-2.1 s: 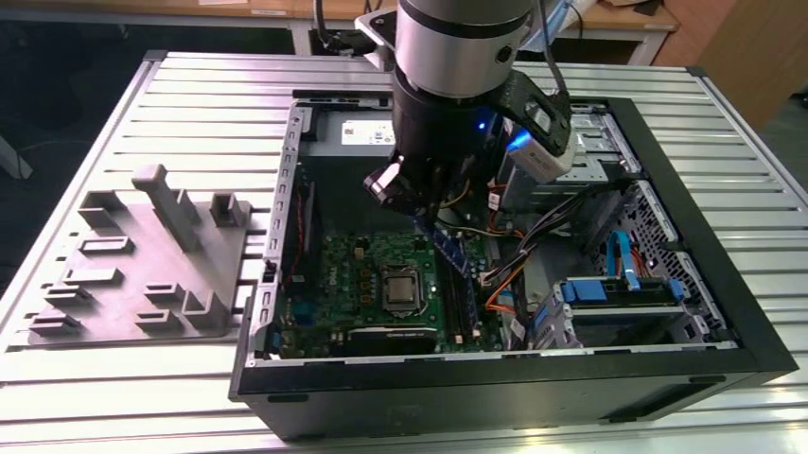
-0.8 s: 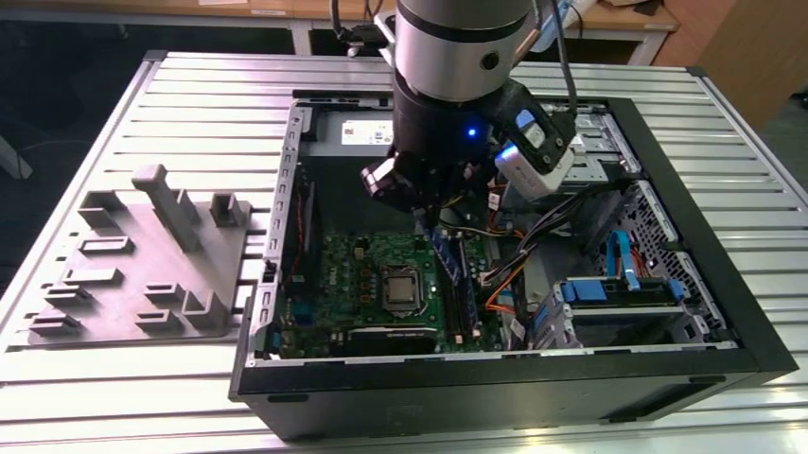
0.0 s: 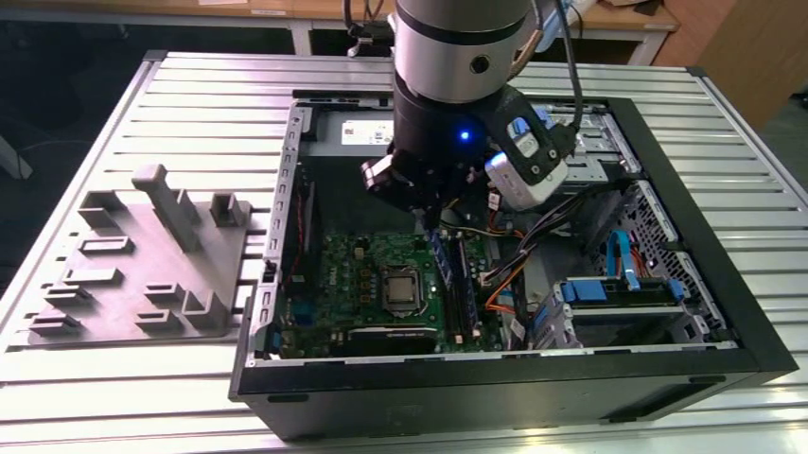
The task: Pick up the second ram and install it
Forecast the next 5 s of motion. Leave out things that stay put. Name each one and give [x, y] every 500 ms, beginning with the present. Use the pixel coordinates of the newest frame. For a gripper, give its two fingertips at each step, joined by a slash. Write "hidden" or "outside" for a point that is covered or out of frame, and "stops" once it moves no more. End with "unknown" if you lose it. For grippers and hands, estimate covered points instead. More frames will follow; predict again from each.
blue RAM stick: [441, 256] [439, 258] [437, 260] [436, 260] [436, 261] [438, 263] [443, 264] [450, 264] [454, 266] stops
gripper: [437, 230]/[436, 231] [439, 232]/[437, 232] [440, 233]/[438, 233] [440, 233]/[439, 233] [440, 234]/[439, 234] [441, 235]/[440, 235] [446, 236]/[444, 236] [453, 236]/[452, 237] [457, 238]/[456, 238] stops

